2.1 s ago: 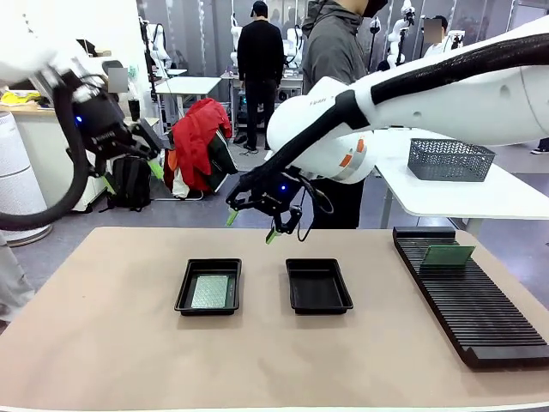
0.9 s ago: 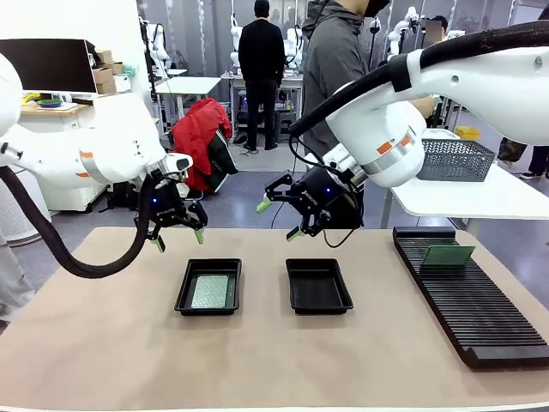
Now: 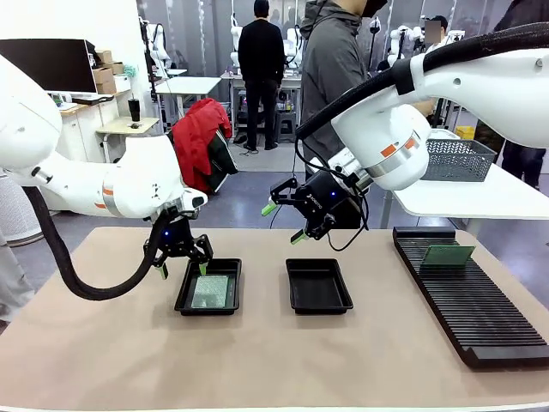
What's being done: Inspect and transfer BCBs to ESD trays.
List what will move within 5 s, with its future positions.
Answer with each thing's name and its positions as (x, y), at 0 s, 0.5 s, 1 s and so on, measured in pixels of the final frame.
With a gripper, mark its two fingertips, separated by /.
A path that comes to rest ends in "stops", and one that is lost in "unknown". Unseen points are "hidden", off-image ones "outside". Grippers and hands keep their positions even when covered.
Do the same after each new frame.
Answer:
black plastic ESD tray: (209, 287) (209, 287) (209, 287) (209, 287) (209, 287) (209, 287) (209, 288) (209, 288) (209, 288) (207, 285) (195, 271)
green circuit board: (210, 292) (210, 292) (210, 292) (210, 292) (210, 292) (210, 292) (210, 293) (210, 293) (210, 293) (208, 290) (198, 277)
robot's left gripper: (203, 273)/(168, 275) (202, 282)/(167, 281) (201, 281)/(167, 281) (200, 283)/(169, 282) (194, 285)/(175, 284) (190, 285)/(183, 285) (188, 284)/(187, 284) (189, 284)/(188, 284) (189, 284)/(188, 284) (189, 284)/(188, 284) (179, 268)/(178, 268)

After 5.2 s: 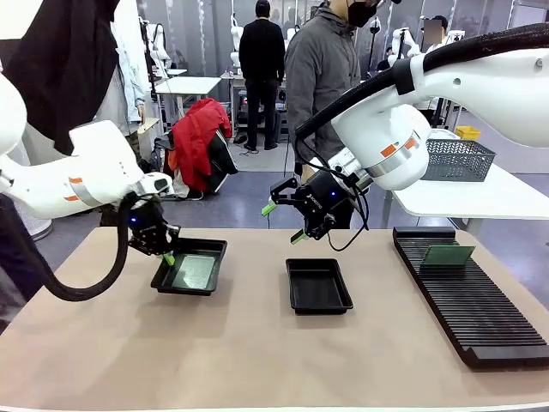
black plastic ESD tray: (190, 266) (150, 257) (107, 264) (93, 283) (93, 291) (92, 294) stops
green circuit board: (194, 271) (157, 264) (114, 270) (100, 289) (99, 296) (98, 299) stops
robot's left gripper: (172, 263)/(171, 263) (136, 256)/(135, 256) (92, 263)/(91, 263) (77, 281)/(76, 281) (75, 290)/(74, 290) (75, 290)/(74, 291) (77, 290)/(71, 292) (75, 285)/(51, 290) (71, 280)/(33, 285) (59, 273)/(16, 276) (53, 258)/(7, 257)

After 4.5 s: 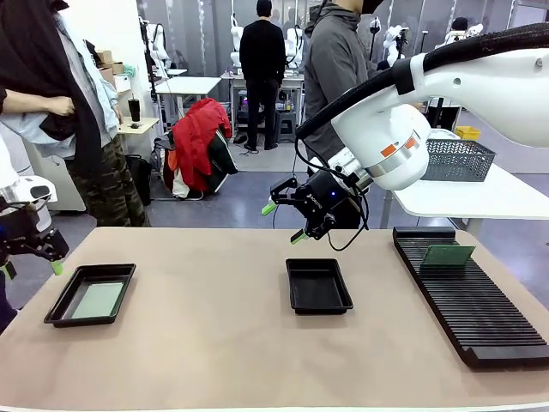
robot's left gripper: (59, 273)/(16, 276) (53, 258)/(7, 257) stops
robot's right gripper: (290, 240)/(264, 214) (290, 240)/(264, 214) (290, 240)/(264, 214) (290, 240)/(264, 214) (290, 240)/(264, 214) (290, 240)/(264, 214) (299, 236)/(272, 210) (361, 206)/(331, 188) (442, 150)/(416, 140) (506, 118)/(503, 119) (547, 106)/outside

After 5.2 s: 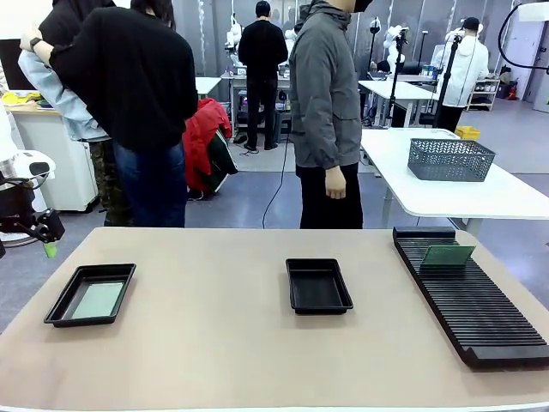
robot's right gripper: outside outside outside (545, 113)/outside (511, 151)/(542, 170) (484, 186)/(510, 208) (467, 212)/(488, 235) (455, 228)/(473, 251) (446, 238)/(463, 261) (445, 242)/(461, 265) (444, 242)/(459, 265)

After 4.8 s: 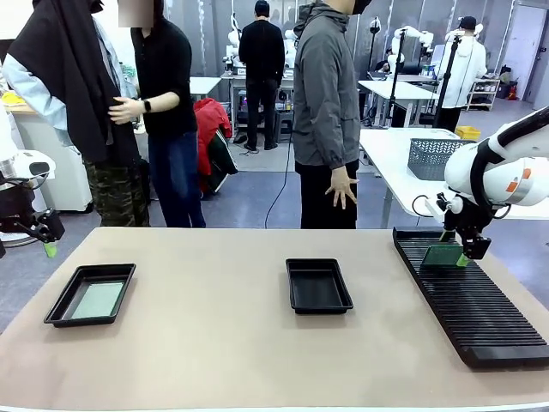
green circuit board: (448, 256) (448, 256) (448, 256) (448, 256) (448, 256) (447, 255) (447, 254) (447, 254) (448, 249) (454, 221) (476, 176)
robot's right gripper: (444, 242)/(460, 265) (444, 242)/(459, 265) (444, 245)/(457, 264) (445, 248)/(454, 261) (448, 251)/(452, 257) (450, 254)/(450, 255) (450, 255)/(451, 255) (450, 255)/(451, 255) (450, 255)/(451, 255) (454, 230)/(455, 231) (482, 174)/(483, 174)

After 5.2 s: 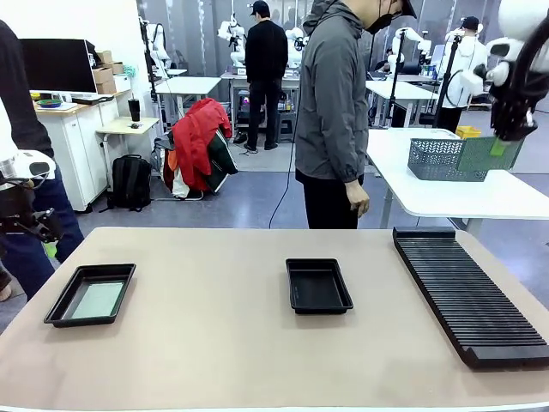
green circuit board: (490, 154) (503, 117) (495, 118) (487, 120) (479, 122) (434, 146) (389, 188) (353, 223) (327, 250) (316, 269) (314, 278)
robot's right gripper: (494, 153)/(494, 153) (507, 119)/(507, 119) (507, 119)/(507, 119) (507, 119)/(507, 119) (486, 124)/(486, 124) (441, 147)/(441, 147) (390, 190)/(389, 189) (352, 228)/(352, 227) (325, 252)/(325, 252) (314, 271)/(314, 271) (314, 281)/(313, 280)

